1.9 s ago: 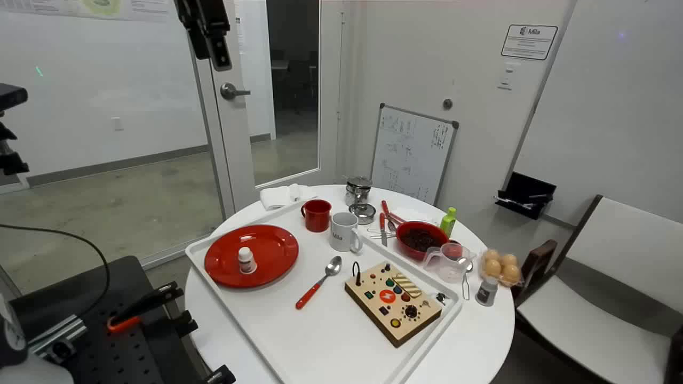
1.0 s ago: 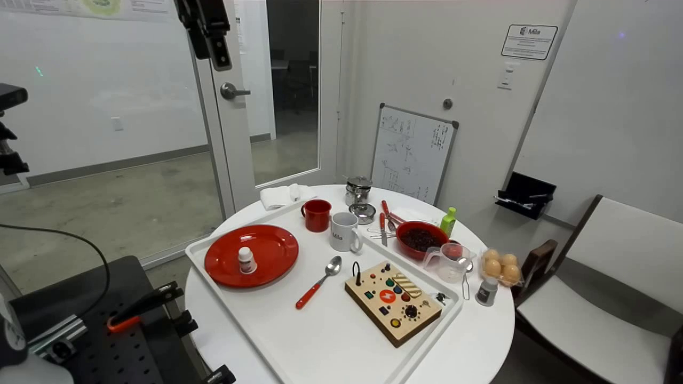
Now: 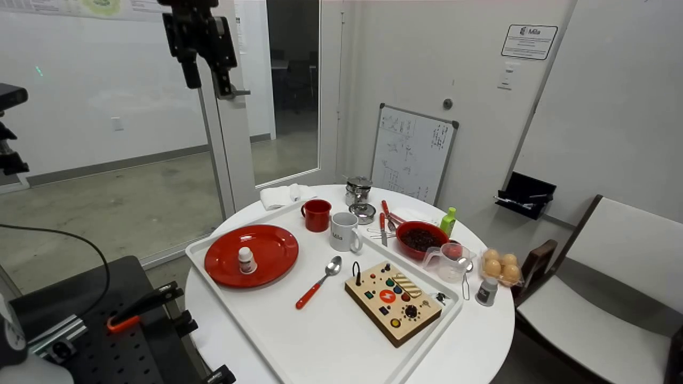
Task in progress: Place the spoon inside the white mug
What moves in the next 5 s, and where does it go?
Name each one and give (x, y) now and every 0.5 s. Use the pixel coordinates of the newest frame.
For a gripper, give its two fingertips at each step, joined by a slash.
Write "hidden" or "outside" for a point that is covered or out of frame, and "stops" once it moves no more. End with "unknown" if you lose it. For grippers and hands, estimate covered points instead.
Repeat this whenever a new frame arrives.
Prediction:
gripper: (228, 99)/(199, 90) (234, 163)/(203, 150) (235, 171)/(204, 158) (254, 198)/(219, 184) (284, 248)/(252, 230) (290, 257)/(260, 236) (301, 261)/(271, 243) (316, 275)/(290, 259) (320, 293)/(291, 279) (319, 299)/(288, 287) (321, 301)/(291, 289)

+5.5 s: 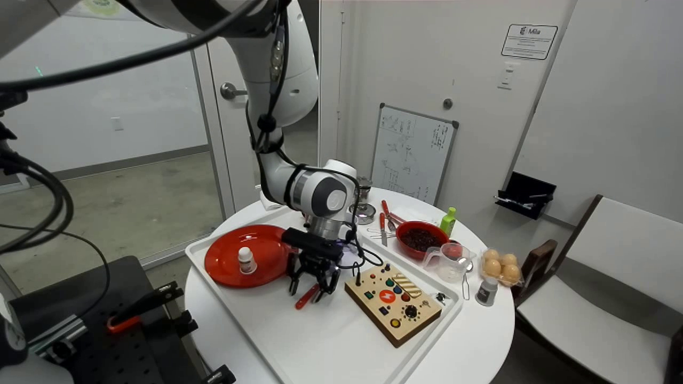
red-handled spoon: (319, 282) (319, 281) (318, 281) (321, 269) (332, 246) (340, 218) (341, 210) (343, 206) (348, 189) (349, 192) (348, 198)
gripper: (316, 304)/(294, 295) (309, 301)/(302, 298) (311, 299)/(304, 297) (313, 288)/(306, 285) (329, 265)/(321, 265) (341, 221)/(333, 224) (344, 215)/(337, 218) (346, 213)/(339, 216) (358, 179)/(351, 184) (357, 182)/(351, 186) (356, 188)/(350, 192)

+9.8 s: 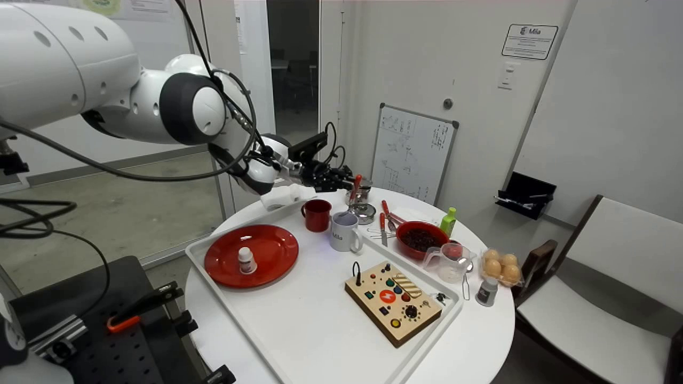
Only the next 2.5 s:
red-handled spoon: (353, 201) (353, 209) (352, 215) stops
gripper: (359, 181)/(355, 185) (360, 179)/(353, 184) (363, 174)/(345, 188) (362, 158)/(342, 175) (359, 136)/(336, 158) (349, 138)/(325, 159)

